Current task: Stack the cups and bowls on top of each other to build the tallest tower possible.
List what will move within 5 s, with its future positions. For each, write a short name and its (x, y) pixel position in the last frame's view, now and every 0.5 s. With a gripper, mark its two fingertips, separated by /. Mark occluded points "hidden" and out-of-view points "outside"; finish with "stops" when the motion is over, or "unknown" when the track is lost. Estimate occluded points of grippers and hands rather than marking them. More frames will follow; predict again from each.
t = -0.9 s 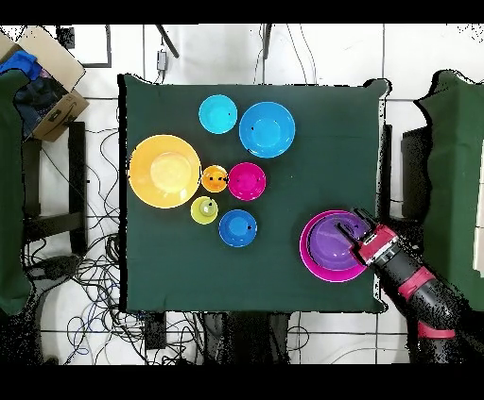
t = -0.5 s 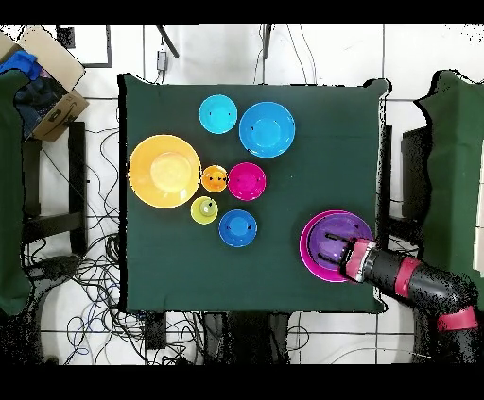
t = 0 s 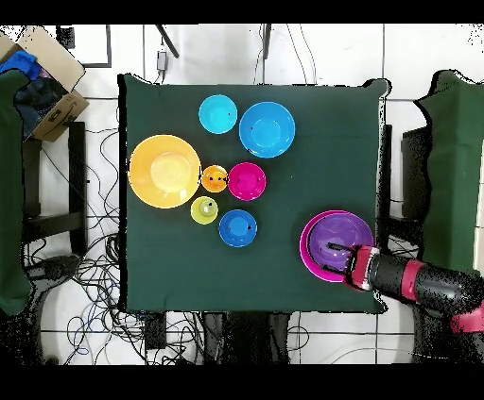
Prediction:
gripper: (326, 264)/(330, 249) (328, 261)/(333, 245) (344, 216)/(356, 204) (342, 198)/(354, 187) (325, 190)/(338, 178) (319, 179)/(332, 167) (310, 170)/(323, 158) (274, 164)/(286, 151) (225, 163)/(232, 148) (212, 174)/(213, 159) (223, 157)/(224, 142)

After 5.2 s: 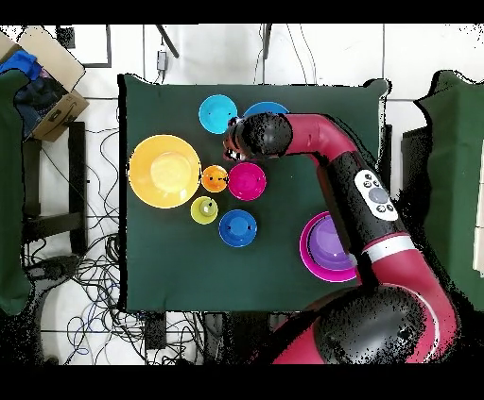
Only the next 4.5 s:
gripper: (229, 148)/(231, 133) (233, 133)/(236, 117) (235, 119)/(236, 103) (257, 102)/(257, 86) (274, 91)/(275, 74) (279, 86)/(280, 69) (281, 86)/(283, 69) (280, 106)/(283, 91) (275, 120)/(278, 106) (279, 125)/(283, 112)

